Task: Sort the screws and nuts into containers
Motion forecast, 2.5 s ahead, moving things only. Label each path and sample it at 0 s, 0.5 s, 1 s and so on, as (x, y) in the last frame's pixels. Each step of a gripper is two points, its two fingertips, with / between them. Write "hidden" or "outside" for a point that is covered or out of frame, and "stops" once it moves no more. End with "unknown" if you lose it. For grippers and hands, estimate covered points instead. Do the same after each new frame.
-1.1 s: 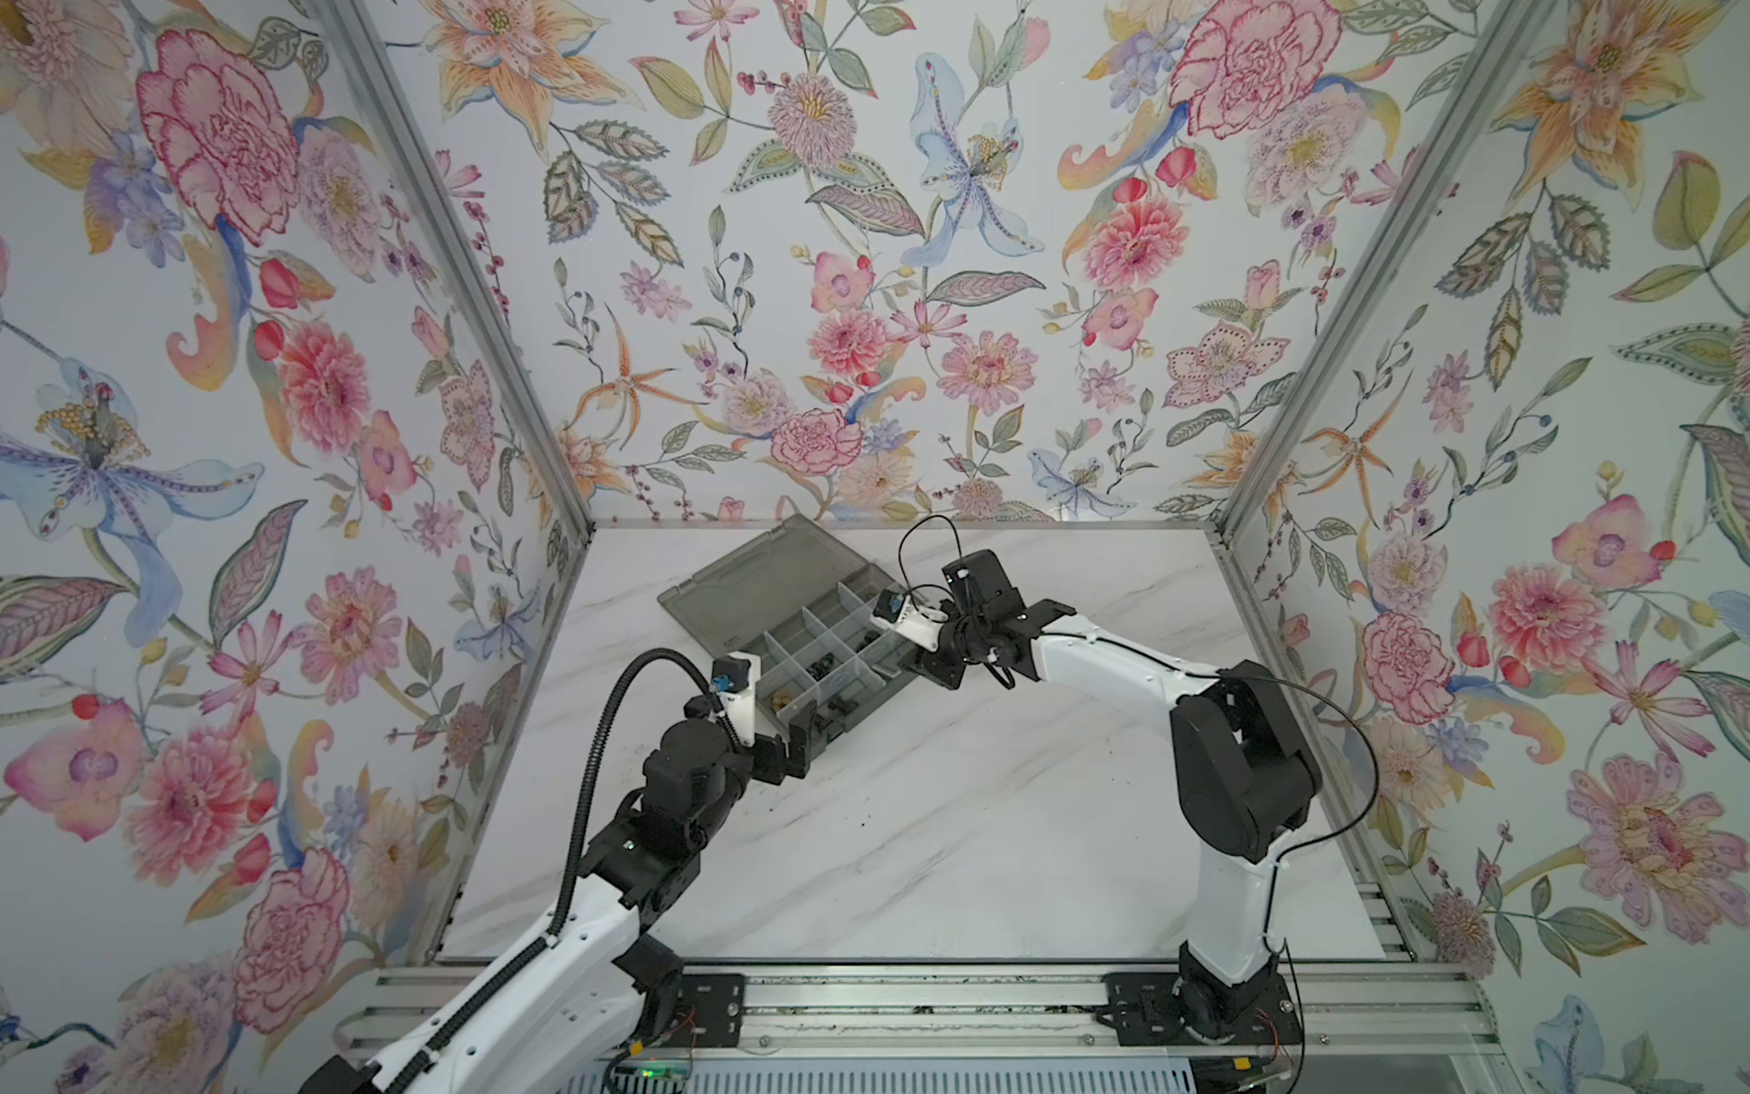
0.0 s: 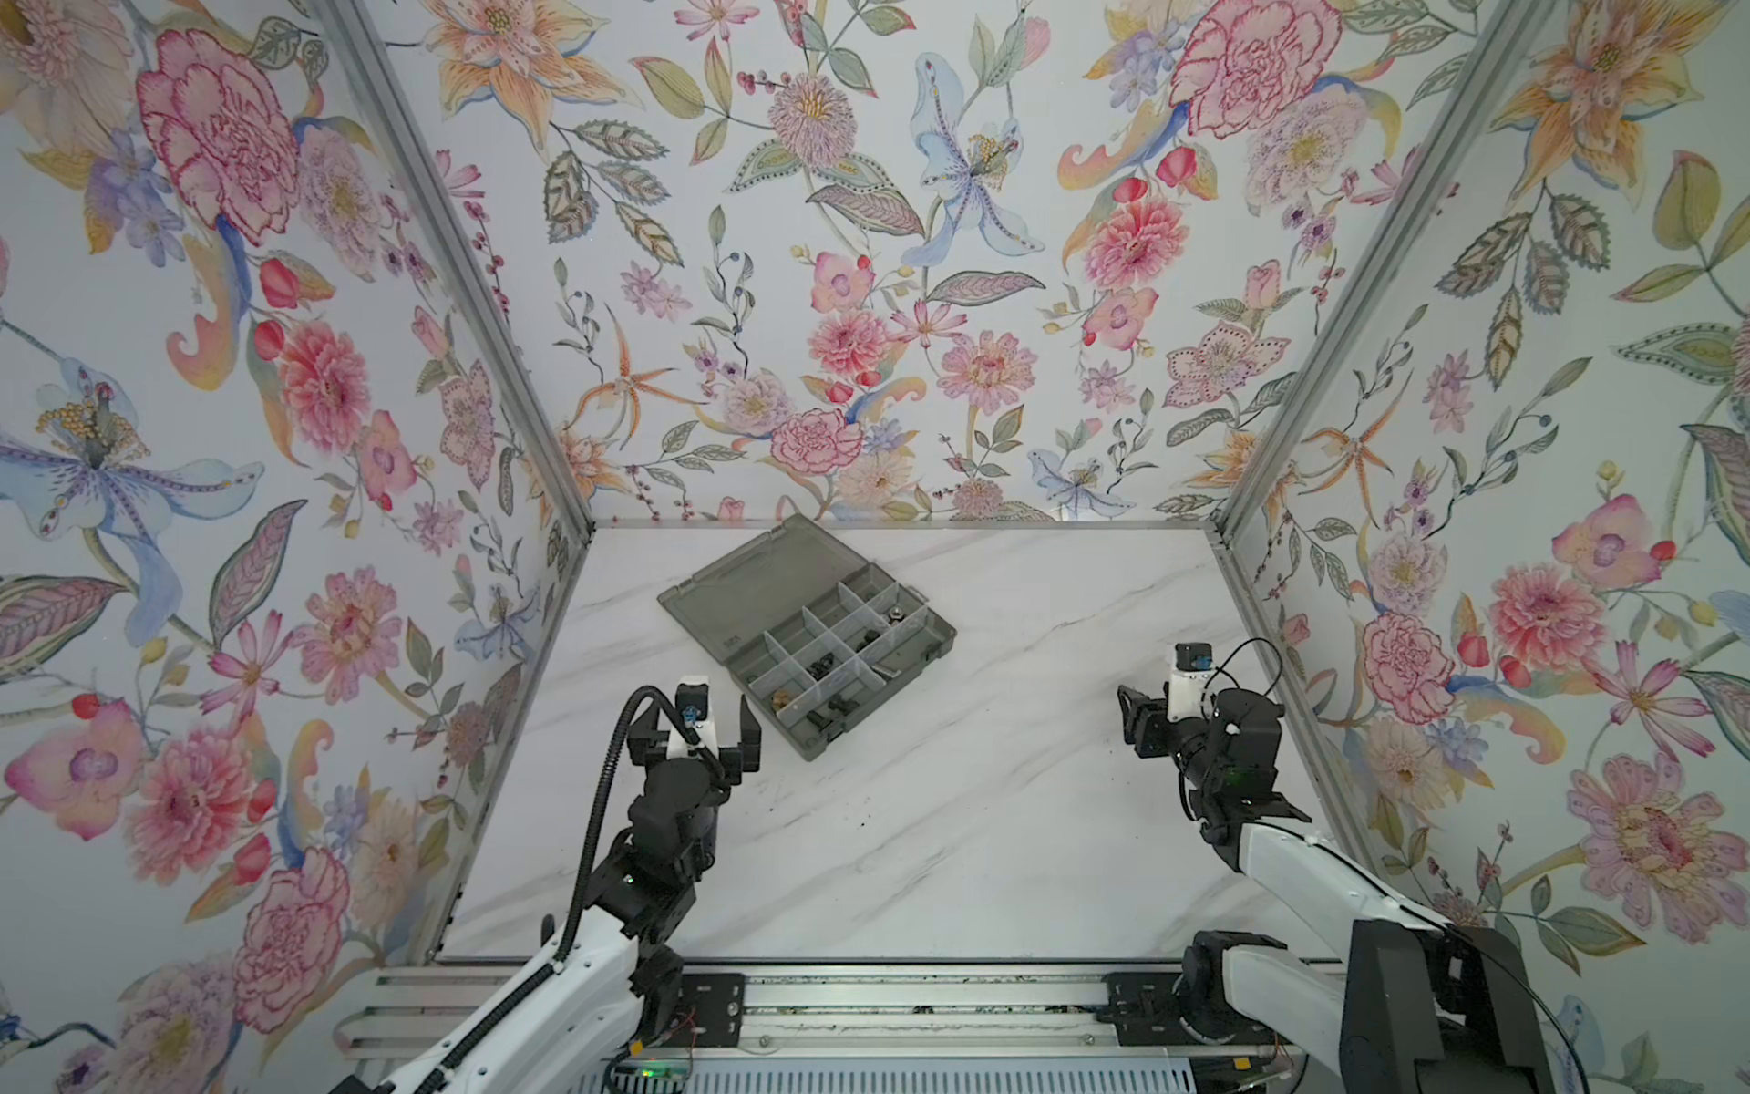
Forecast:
robot's left gripper: (660, 698)/(741, 698) (638, 696)/(717, 693) (626, 703)/(703, 697) (628, 678)/(702, 675) stops

